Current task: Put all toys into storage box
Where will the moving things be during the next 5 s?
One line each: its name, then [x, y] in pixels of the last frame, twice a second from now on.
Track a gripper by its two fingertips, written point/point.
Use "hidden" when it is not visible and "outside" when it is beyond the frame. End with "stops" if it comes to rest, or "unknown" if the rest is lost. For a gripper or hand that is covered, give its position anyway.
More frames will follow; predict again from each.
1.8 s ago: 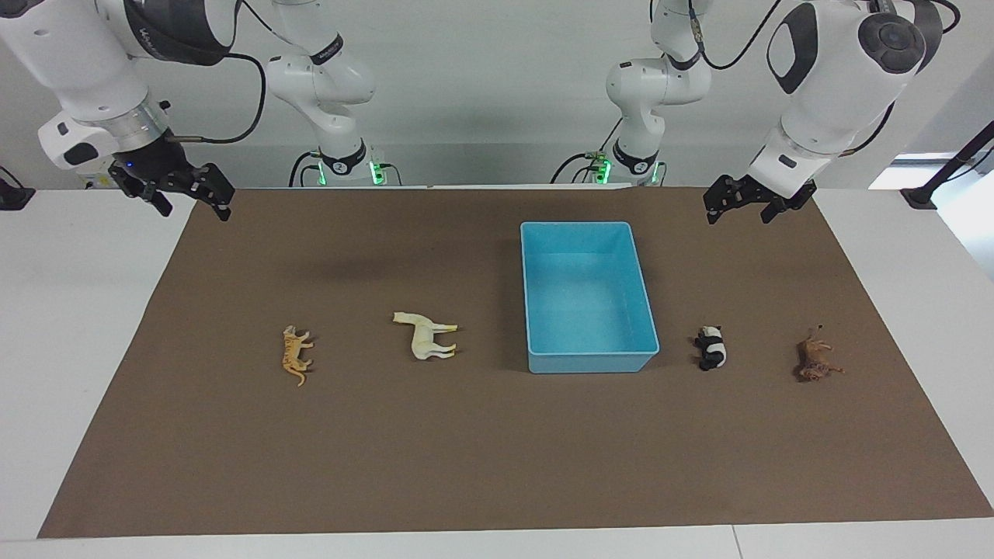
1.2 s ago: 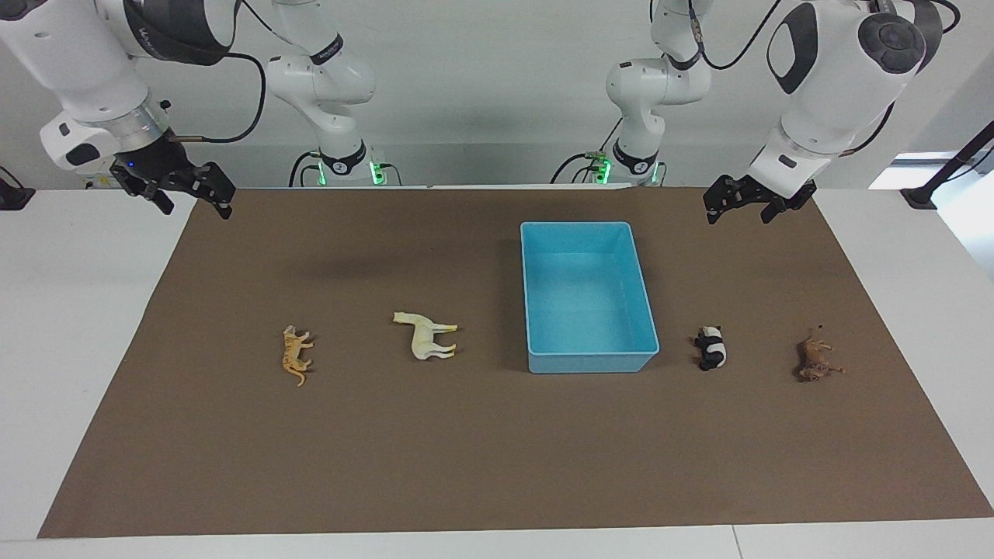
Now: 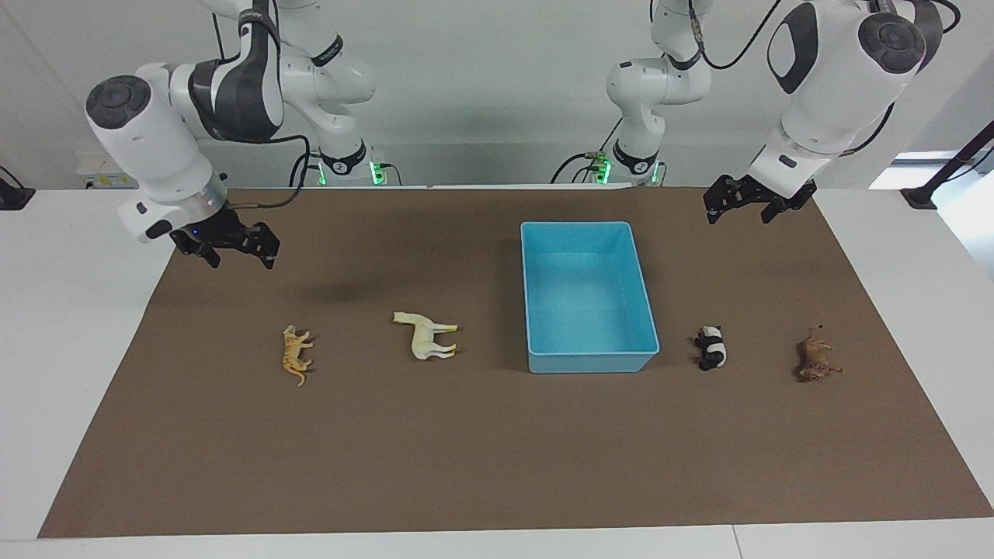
orange toy tiger: [295, 353] [295, 353] [295, 353] [295, 353] [295, 353] [298, 354] [297, 356] [284, 343] [268, 312] [263, 297] [329, 286]
toy panda: [710, 348] [710, 348] [710, 348] [710, 348] [710, 348] [710, 348] [710, 348] [714, 344] [697, 317] [645, 294] [609, 299]
robot's left gripper: [714, 220]/[764, 218] [714, 220]/[764, 218] [714, 220]/[764, 218] [714, 220]/[764, 218] [725, 244]/[775, 240] [728, 316]/[770, 310] [698, 343]/[738, 340] [701, 352]/[724, 349] [713, 320]/[715, 319] [601, 294]/[616, 288] [616, 297]/[653, 279]
robot's right gripper: [227, 290]/[276, 291] [247, 329]/[295, 327] [264, 350]/[310, 346] [267, 353]/[312, 347] [272, 356]/[317, 349] [291, 356]/[306, 354] [292, 358]/[307, 356] [272, 346]/[290, 344] [255, 306]/[274, 304] [251, 294]/[270, 292] [360, 277]/[378, 277]

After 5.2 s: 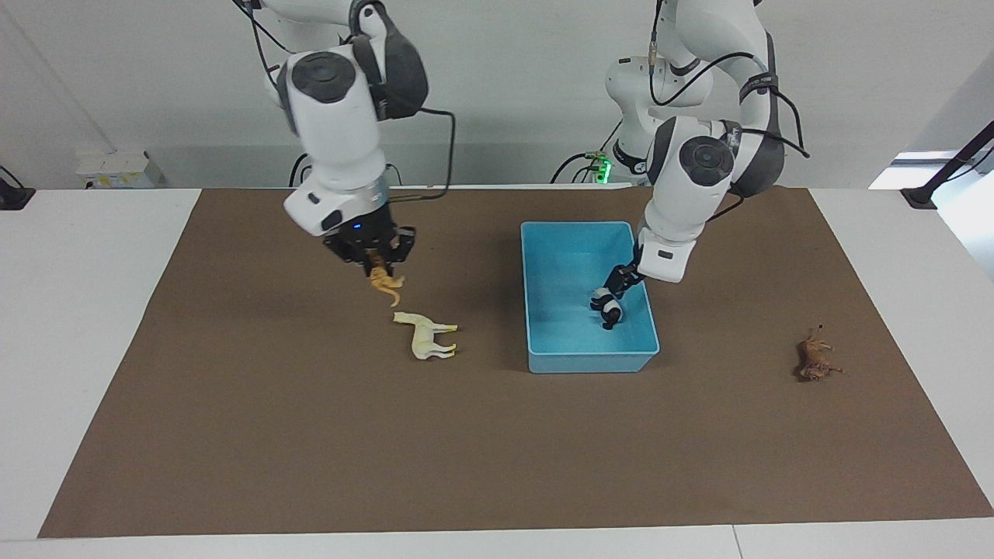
orange toy tiger: [382, 278] [519, 239] [586, 272] [570, 295] stops
cream toy horse: [426, 335] [426, 335] [426, 335] [426, 335] [426, 335] [426, 335] [426, 335] [426, 336] [429, 335] [428, 326] [437, 302]
brown toy lion: [815, 359] [815, 359] [815, 359] [815, 359] [815, 359] [815, 359] [815, 360] [829, 356] [819, 330] [737, 295] [606, 283]
robot's left gripper: [662, 299]/[699, 280] [793, 306]/[837, 298] [800, 322]/[848, 321] [802, 342]/[849, 341] [798, 345]/[843, 344] [790, 343]/[835, 342] [791, 343]/[833, 342] [810, 344]/[819, 343] [793, 342]/[798, 340] [645, 286]/[649, 283] [570, 281]/[578, 274]
robot's right gripper: [441, 251]/[458, 251] [550, 244]/[566, 245] [576, 272]/[596, 273] [528, 278]/[574, 287] [430, 310]/[479, 318] [401, 332]/[445, 337] [391, 330]/[433, 335] [398, 336]/[438, 339] [415, 336]/[435, 338] [412, 325]/[434, 327] [407, 298]/[430, 300]

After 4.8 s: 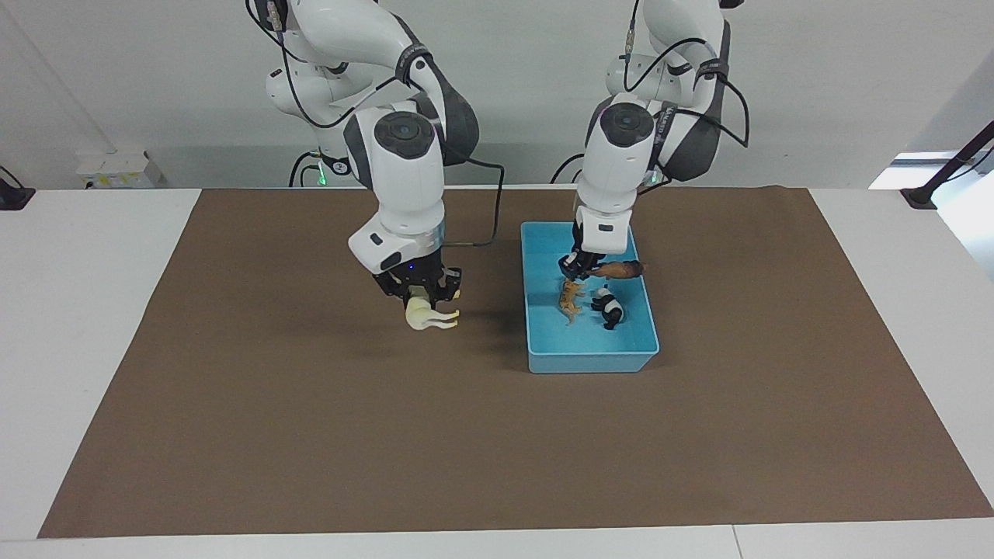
cream toy horse: [424, 309] [460, 289] [500, 268] [596, 284] [590, 311] stops
brown toy lion: [615, 270] [590, 304] [568, 332] [568, 332] [571, 329] [559, 334] stops
robot's left gripper: [572, 280]/[575, 278] [578, 286]/[598, 266] [691, 242]/[730, 225] [737, 210]/[786, 206] [727, 211]/[777, 209] [718, 208]/[768, 209] [716, 208]/[765, 210] [724, 207]/[774, 209] stops
robot's right gripper: [407, 302]/[431, 304] [409, 298]/[432, 300] [492, 264]/[515, 265] [577, 286]/[598, 286] [573, 292]/[610, 294] [509, 291]/[559, 299] [293, 330]/[351, 326] [177, 310]/[236, 311] [164, 224]/[219, 225] stops

